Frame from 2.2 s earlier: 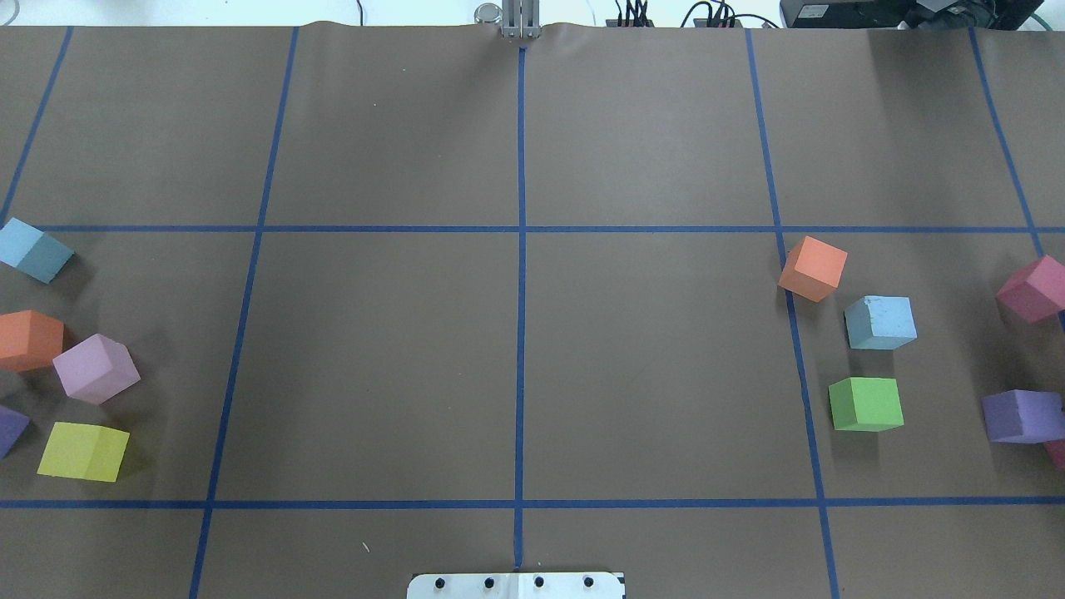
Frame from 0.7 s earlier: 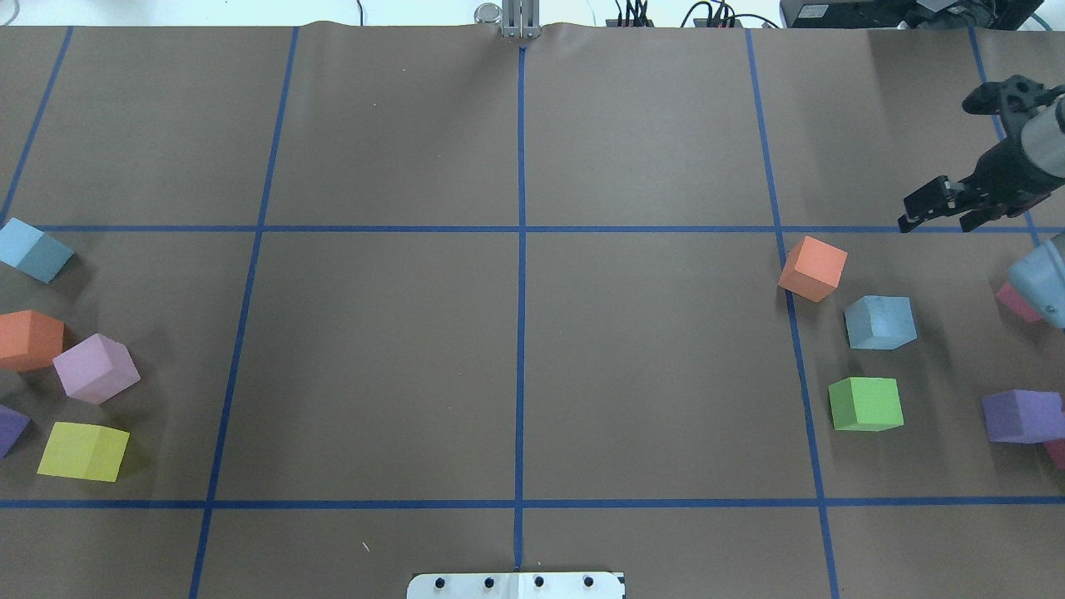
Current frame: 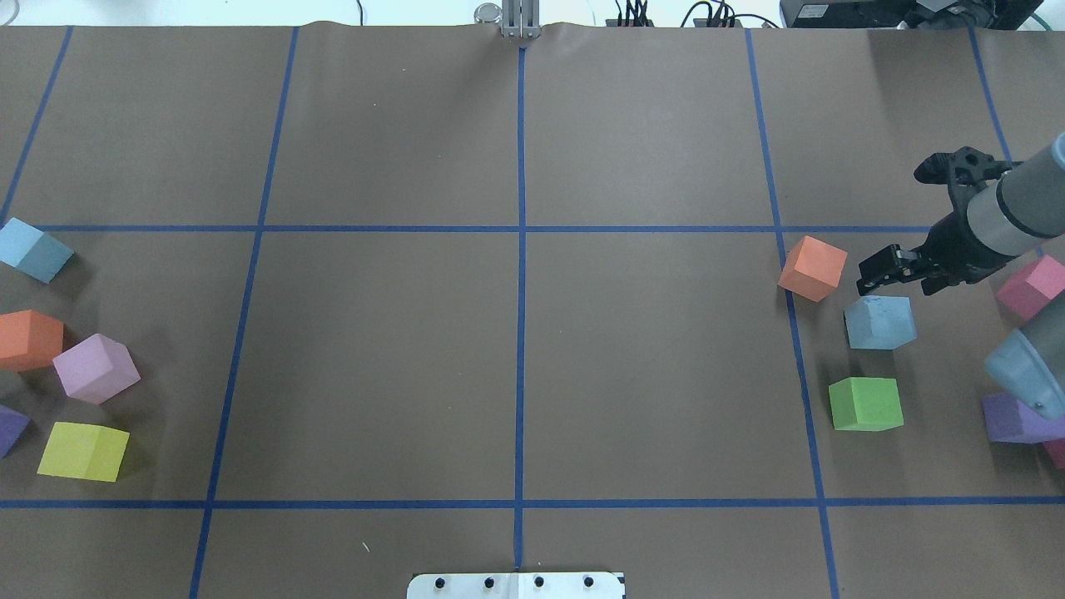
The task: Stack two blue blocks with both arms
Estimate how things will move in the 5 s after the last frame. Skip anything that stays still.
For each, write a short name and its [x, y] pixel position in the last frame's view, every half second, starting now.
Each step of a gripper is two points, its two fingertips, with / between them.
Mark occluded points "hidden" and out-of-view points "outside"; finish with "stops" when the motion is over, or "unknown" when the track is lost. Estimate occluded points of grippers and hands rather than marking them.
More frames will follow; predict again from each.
light blue block: [880, 323] [880, 323] [880, 323] [880, 323] [880, 323] [867, 304] [808, 278] [738, 250] [645, 257] [600, 279] [581, 289]
robot's left gripper: outside outside outside outside outside outside outside outside outside/[18, 186] outside/[18, 201] outside/[34, 214]
robot's right gripper: [863, 297]/[923, 296] [860, 316]/[920, 312] [859, 321]/[919, 316] [856, 328]/[912, 323] [861, 331]/[898, 327] [848, 316]/[884, 313] [809, 259]/[851, 260] [715, 248]/[760, 252] [623, 257]/[667, 263] [567, 289]/[609, 296] [543, 306]/[583, 311]

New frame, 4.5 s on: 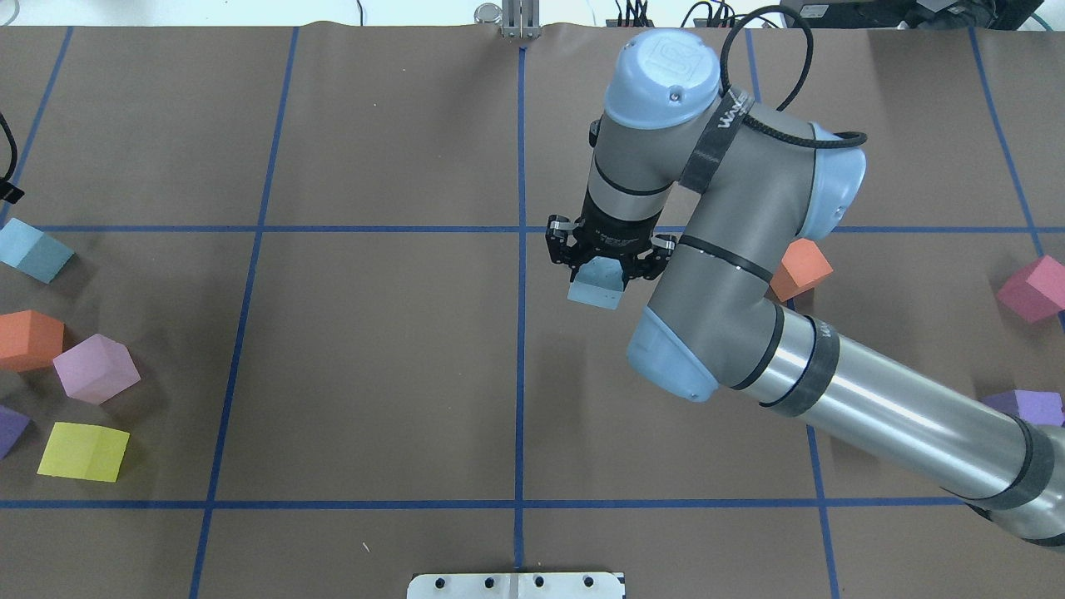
light blue block: [597, 280] [580, 290] [562, 300] [549, 308] [548, 310] stops
light blue block: [33, 250] [33, 250] [33, 250] [33, 250] [32, 251] [32, 252] [32, 254] [32, 255] [37, 256] [56, 245] [110, 203]
robot's left gripper: outside/[18, 202] outside/[35, 214] outside/[41, 229] outside/[40, 239] [9, 221]/[54, 243] [10, 233]/[55, 254] [14, 240]/[58, 261] [16, 242]/[60, 263] [23, 245]/[62, 265] [42, 244]/[70, 258] [98, 196]/[129, 205]
robot's right gripper: [565, 291]/[607, 298] [543, 306]/[583, 311] [538, 308]/[577, 313] [529, 310]/[567, 314] [530, 313]/[567, 317] [529, 316]/[567, 320] [523, 318]/[562, 321] [502, 307]/[563, 314] [515, 256]/[580, 268] [630, 202]/[698, 209] [796, 173]/[862, 169]

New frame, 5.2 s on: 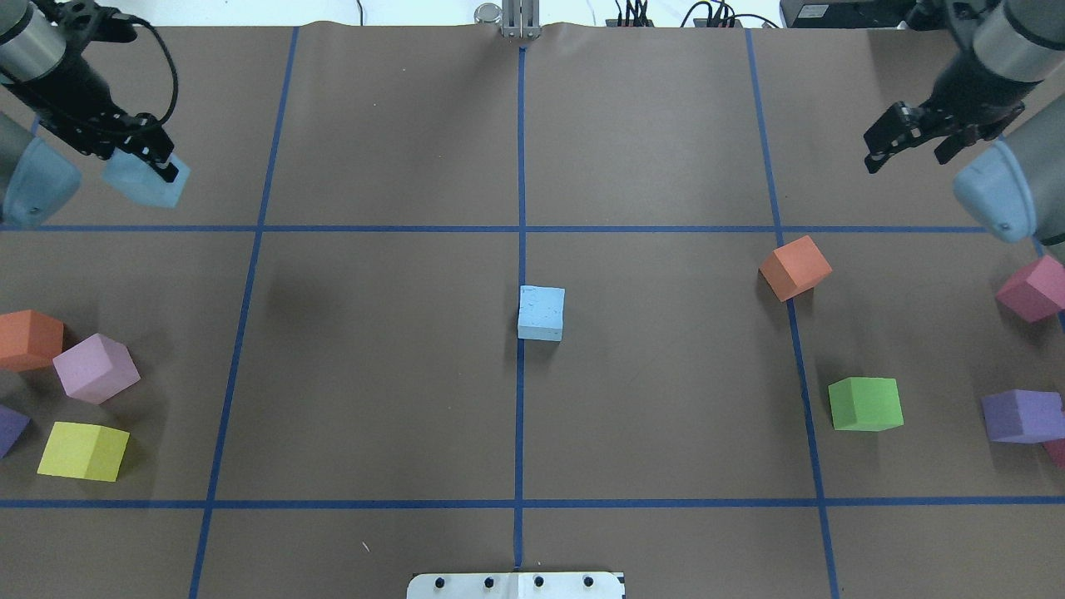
light blue block: [146, 176] [251, 198] [429, 264] [529, 299] [536, 297] stops
robot's left gripper: [144, 177]/[180, 182] [338, 238]/[380, 234] [462, 292]/[505, 286] [514, 298]/[555, 292] [522, 296]/[562, 291] [516, 297]/[561, 291] [508, 289]/[573, 281] [450, 218]/[519, 209] [196, 125]/[267, 131] outside outside
robot's right gripper: [868, 168]/[933, 159] [1017, 153]/outside outside outside outside outside outside outside outside outside outside

